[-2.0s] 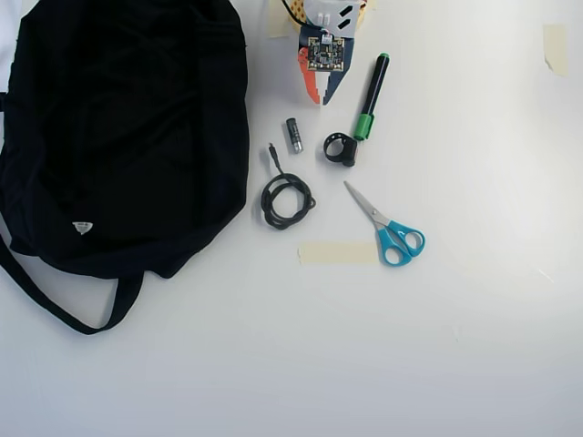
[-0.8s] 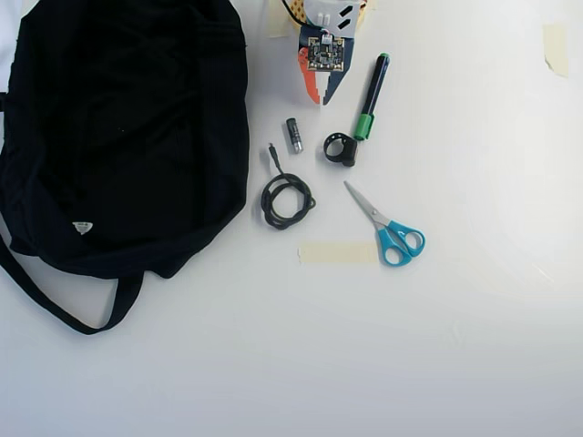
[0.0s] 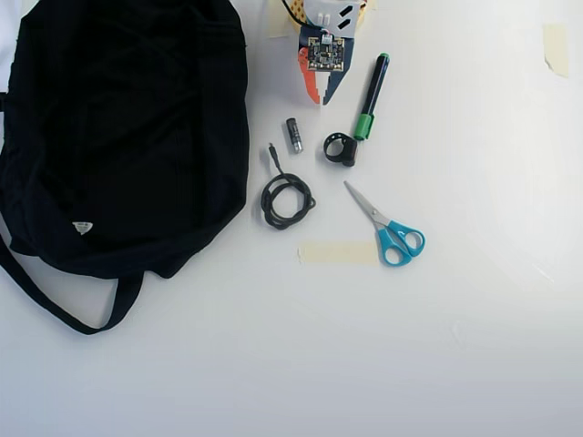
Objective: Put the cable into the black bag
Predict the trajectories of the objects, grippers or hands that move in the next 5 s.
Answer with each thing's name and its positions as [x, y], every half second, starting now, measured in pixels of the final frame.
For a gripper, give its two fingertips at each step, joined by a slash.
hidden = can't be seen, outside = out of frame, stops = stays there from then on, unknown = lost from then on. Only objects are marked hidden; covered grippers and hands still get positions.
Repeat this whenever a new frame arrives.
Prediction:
gripper: [315, 107]/[315, 107] [314, 119]/[314, 119] [340, 148]/[340, 148] [358, 197]/[358, 197] [370, 275]/[370, 275] [367, 281]/[367, 281] [356, 278]/[356, 278] [353, 190]/[353, 190] [355, 139]/[355, 139] stops

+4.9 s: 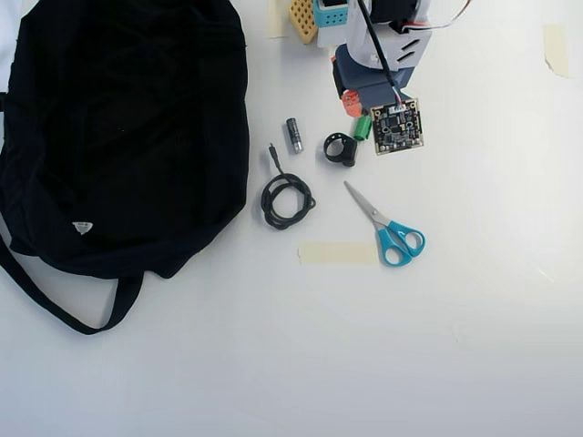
gripper: [357, 135]/[357, 135] [347, 139]/[347, 139] [313, 177]/[314, 177] [283, 191]/[283, 191] [267, 191]/[267, 191] [262, 208]/[263, 208] [280, 216]/[281, 216] [279, 228]/[286, 232] [279, 233]/[304, 246] [278, 225]/[305, 241] [275, 226]/[301, 242]

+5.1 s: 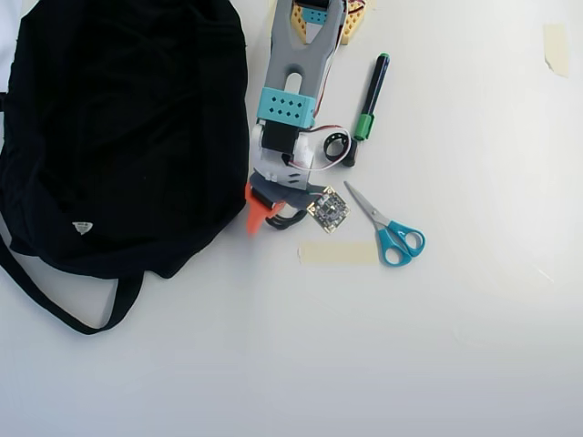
coiled black cable: [285, 196] [291, 188] [294, 185] [308, 178] [323, 172] [331, 166] [341, 136] [323, 105] [265, 117] [162, 95] [118, 69]
gripper: [275, 227]/[300, 243] [274, 228]/[277, 229] [275, 227]/[276, 227] [293, 203]/[293, 203] [302, 205]/[302, 206] [302, 204]/[302, 205] [307, 161]/[307, 161] [289, 120]/[289, 120] [226, 121]/[226, 121] [129, 85]/[128, 86] [84, 67]/[70, 76]

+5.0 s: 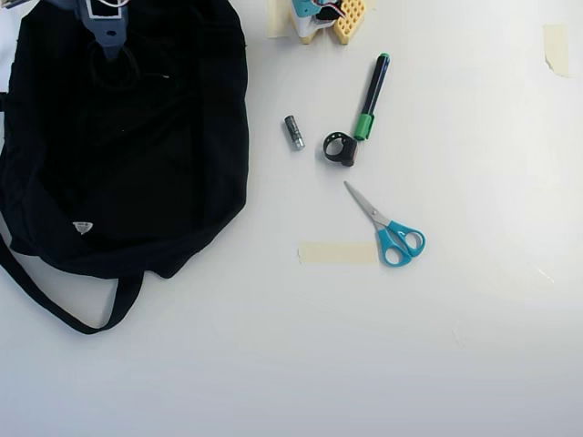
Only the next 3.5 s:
gripper: [84, 67]/[70, 76] [299, 166]/[299, 166] [321, 132]/[321, 132] [321, 119]/[321, 119] [320, 113]/[320, 113] [320, 108]/[320, 108] stops

